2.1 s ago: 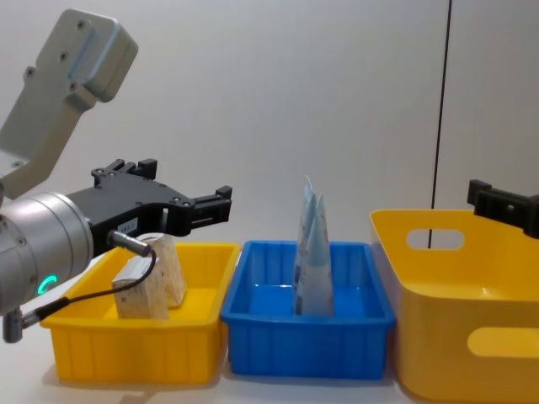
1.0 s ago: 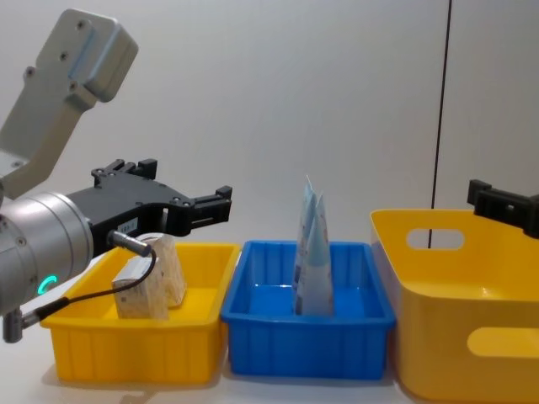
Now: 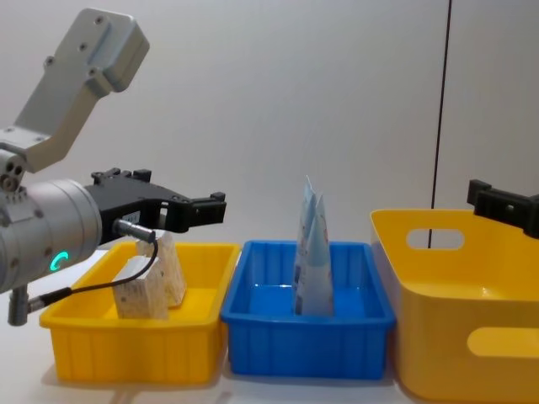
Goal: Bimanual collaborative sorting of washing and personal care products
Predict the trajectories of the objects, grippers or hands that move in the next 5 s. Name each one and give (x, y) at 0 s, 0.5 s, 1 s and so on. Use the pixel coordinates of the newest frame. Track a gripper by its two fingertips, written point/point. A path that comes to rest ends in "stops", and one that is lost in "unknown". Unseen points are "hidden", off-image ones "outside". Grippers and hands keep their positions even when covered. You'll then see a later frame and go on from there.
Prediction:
white floral-patterned soap box: (142, 308) (142, 308) (142, 308) (142, 308) (142, 308) (142, 308) (142, 308) (143, 308) (144, 306) (145, 294) (146, 247)
left gripper: (219, 202)/(143, 178) (198, 221)/(123, 204) (179, 247)/(106, 235) (174, 262)/(103, 254) (172, 270)/(101, 262) (171, 279)/(100, 273) (170, 284)/(103, 277) (166, 288)/(108, 281) (158, 286)/(123, 281) (158, 275)/(122, 271) (157, 229)/(121, 225)

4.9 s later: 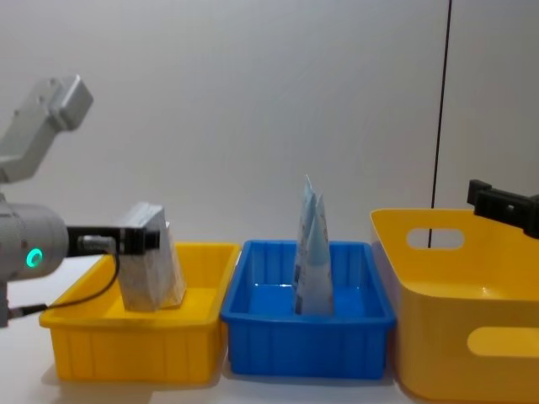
white floral-patterned soap box: (145, 257) (152, 207) (171, 175) (201, 155) (241, 155) (292, 180) (332, 213) (329, 230) (304, 239) (275, 240) (262, 238)
left gripper: (156, 239)/(120, 236) (160, 190)/(124, 183) (177, 159)/(145, 150) (202, 138)/(172, 125) (237, 138)/(210, 117) (284, 162)/(260, 135) (322, 195)/(301, 164) (320, 212)/(302, 180) (293, 222)/(279, 188) (264, 223)/(253, 189) (251, 220)/(241, 186)
right gripper: (473, 192)/(537, 182) (473, 192)/(537, 182) (473, 192)/(537, 182) (473, 192)/(537, 182) (473, 192)/(537, 182) (473, 192)/(537, 182) (473, 192)/(537, 182) (473, 192)/(537, 182) (473, 192)/(537, 182) (472, 189)/(537, 179) (467, 177)/(537, 166)

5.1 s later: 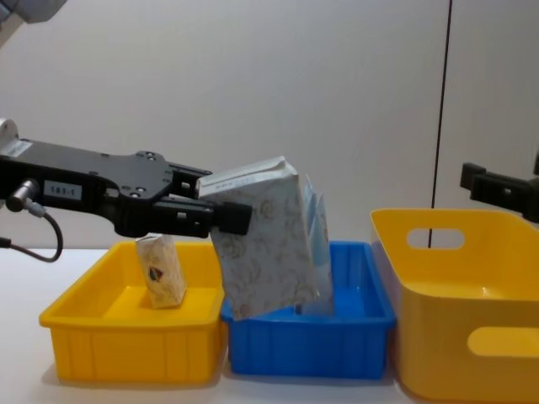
right gripper: (466, 175)/(537, 163) (451, 155)/(510, 138) (434, 158)/(473, 137) (417, 185)/(434, 157) (395, 225)/(392, 189) (361, 265)/(346, 221) (327, 271)/(314, 225) (301, 267)/(292, 221) (280, 266)/(278, 223) (262, 264)/(267, 226) (254, 262)/(264, 229)

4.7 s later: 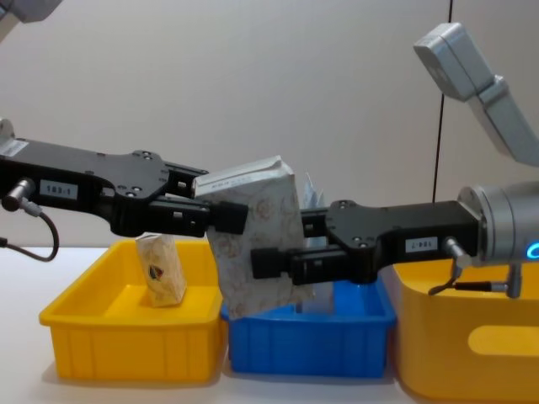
white floral-patterned soap box: (255, 237) (257, 237) (258, 237) (274, 226) (303, 209) (360, 183) (406, 167) (443, 159) (484, 157) (524, 168) hidden
left gripper: (244, 219)/(235, 185) (245, 223)/(236, 186) (245, 229)/(237, 186) stops
right gripper: (254, 263)/(263, 227) (254, 261)/(266, 230) (253, 258)/(268, 231) (269, 247)/(284, 221) (297, 230)/(312, 205) (354, 204)/(370, 184) (397, 186)/(414, 169) (433, 176)/(452, 162) (473, 172)/(495, 162) (519, 179)/(529, 170) outside

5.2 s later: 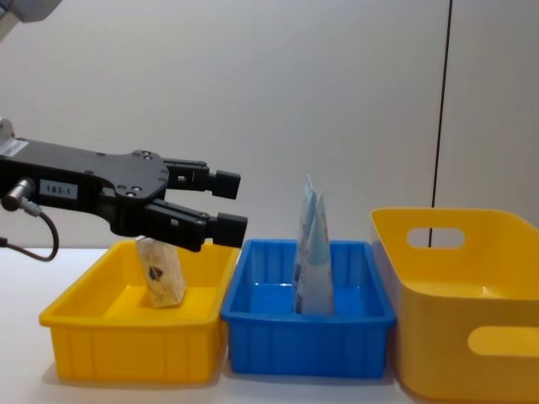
white floral-patterned soap box: hidden (537, 174) (529, 163) (495, 177) (477, 219) (458, 260) (447, 285) stops
right gripper: outside outside (516, 173)/(535, 169) (484, 181)/(516, 176) (464, 188)/(508, 178) (443, 195)/(501, 180) (429, 196)/(498, 177) (426, 187)/(499, 167) (419, 183)/(497, 162) (398, 201)/(481, 181) (352, 213)/(437, 194)

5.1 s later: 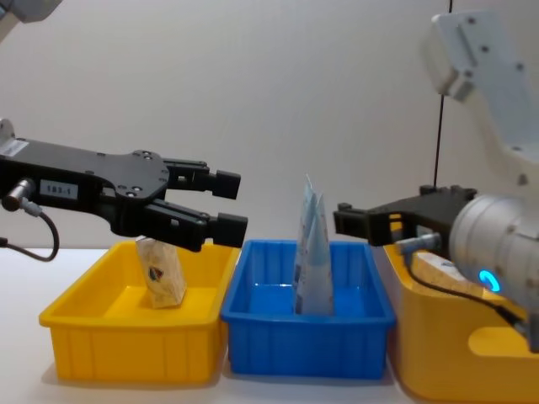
right gripper: (342, 215)/(427, 196) (313, 227)/(395, 207) (288, 238)/(366, 217) (277, 239)/(354, 217) (272, 240)/(347, 214) (278, 240)/(350, 214) (283, 240)/(354, 213) (283, 236)/(351, 211) (288, 231)/(343, 210) (302, 223)/(329, 212) (312, 218)/(323, 214)

